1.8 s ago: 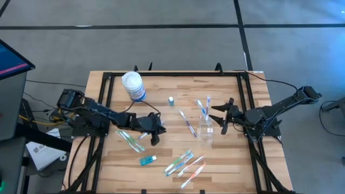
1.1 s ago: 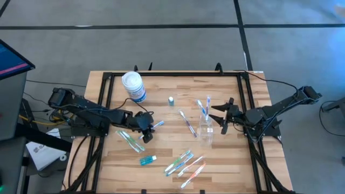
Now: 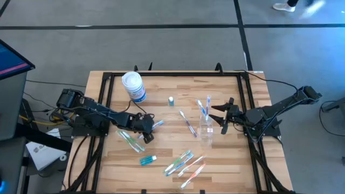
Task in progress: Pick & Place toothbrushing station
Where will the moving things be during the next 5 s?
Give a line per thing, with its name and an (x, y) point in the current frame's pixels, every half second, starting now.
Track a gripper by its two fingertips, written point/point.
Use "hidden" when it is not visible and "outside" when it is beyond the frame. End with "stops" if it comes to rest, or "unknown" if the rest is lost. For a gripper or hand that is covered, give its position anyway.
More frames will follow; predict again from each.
light blue toothbrush: (151, 130) (155, 129) (159, 127) (168, 122) (172, 115) (182, 117) (193, 119) (198, 118) (201, 119) stops
robot's left gripper: (151, 127)/(152, 130) (152, 129)/(152, 129) (161, 127)/(161, 127) (170, 120)/(170, 120) (173, 113)/(173, 113) (184, 115)/(184, 116) (196, 117)/(196, 117) (202, 117)/(202, 117) stops
robot's right gripper: (209, 114)/(211, 107) (209, 114)/(211, 107) (209, 114)/(211, 107) (209, 115)/(211, 107) (208, 115)/(210, 108) (204, 117)/(206, 109) (204, 118)/(205, 110) (204, 118)/(205, 110) (204, 118)/(205, 112) (204, 117)/(205, 112) (205, 116)/(205, 116)

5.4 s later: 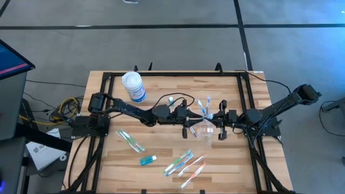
light blue toothbrush: (202, 120) (205, 121) (209, 125) (210, 130) (210, 132) stops
robot's left gripper: (203, 116)/(203, 119) (198, 114)/(198, 117) (184, 114)/(184, 117) (178, 122)/(177, 125) stops
robot's right gripper: (204, 117)/(204, 117) (207, 119)/(207, 119) (210, 123)/(210, 123) (211, 130)/(211, 130) (213, 130)/(213, 130) (211, 132)/(211, 132) (209, 132)/(209, 132) (209, 133)/(209, 132) (209, 133)/(209, 131) (209, 138)/(210, 129) (209, 140)/(209, 130)

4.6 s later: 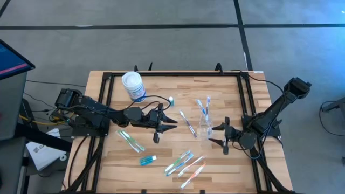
light blue toothbrush: (209, 133) (209, 134) (210, 135) (210, 135) (210, 138) (210, 142) stops
robot's left gripper: (178, 123)/(177, 126) (178, 123)/(177, 126) (178, 123)/(177, 126) (178, 123)/(177, 126) (177, 121)/(177, 124) (181, 120)/(182, 123) (185, 122)/(185, 125) (185, 115)/(185, 122) (184, 115)/(184, 121) (185, 117)/(184, 122) (184, 122)/(183, 126)

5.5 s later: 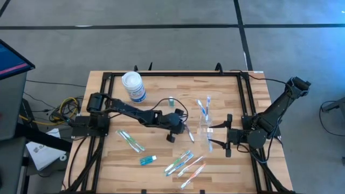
purple and white toothbrush: (187, 129) (187, 129) (187, 129) (187, 129) (186, 130) (185, 132) (183, 135) (183, 135) (182, 132) (183, 130) (184, 127)
robot's left gripper: (186, 126)/(185, 128) (187, 119)/(185, 124) (187, 118)/(185, 123) (184, 120)/(182, 125) (182, 123)/(180, 127) (179, 126)/(177, 129) (176, 130)/(175, 133) (176, 130)/(175, 132) (176, 131)/(176, 131) (175, 130)/(175, 130) (175, 127)/(175, 127)
robot's right gripper: (209, 139)/(209, 128) (208, 137)/(209, 126) (207, 137)/(208, 126) (207, 137)/(208, 126) (207, 138)/(208, 127) (207, 138)/(208, 127) (207, 138)/(207, 127) (205, 135)/(206, 124) (200, 129)/(202, 119) (200, 130)/(200, 120) (192, 130)/(192, 120)

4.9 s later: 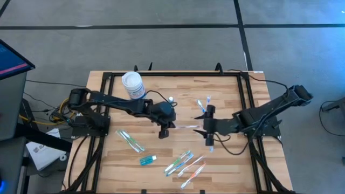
purple and white toothbrush: (184, 127) (183, 127) (183, 127) (183, 127) (183, 127) (182, 127) (181, 127) (187, 128) (197, 129) (200, 130) (202, 130)
robot's left gripper: (175, 127)/(175, 127) (174, 127)/(174, 127) (175, 128)/(175, 128) (175, 128)/(175, 128) (175, 128)/(175, 128) (176, 127)/(176, 128) (170, 120)/(170, 122) (164, 124)/(164, 126) stops
robot's right gripper: (193, 130)/(194, 120) (187, 130)/(187, 120) (182, 132)/(182, 122) (179, 131)/(179, 122) (178, 128)/(178, 128) (179, 129)/(179, 129) (179, 126)/(179, 126) (187, 126)/(187, 126) (196, 128)/(196, 128) (200, 129)/(200, 129) (203, 128)/(203, 128)

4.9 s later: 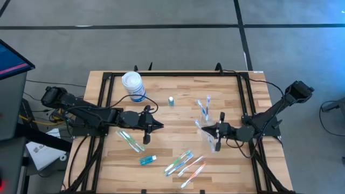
robot's left gripper: (164, 125)/(164, 126) (164, 125)/(164, 126) (163, 126)/(163, 127) (164, 126)/(164, 127) (164, 126)/(164, 127) (164, 126)/(164, 127) (164, 126)/(164, 127) (164, 126)/(164, 127) (164, 126)/(164, 127) (163, 128)/(163, 129) (160, 131)/(160, 132)
robot's right gripper: (202, 128)/(202, 128) (204, 128)/(204, 128) (206, 130)/(206, 130) (210, 129)/(210, 129) (207, 130)/(207, 130) (205, 132)/(205, 132) (205, 133)/(205, 133) (205, 133)/(205, 133) (205, 136)/(205, 131) (208, 131)/(208, 127) (211, 123)/(212, 118)

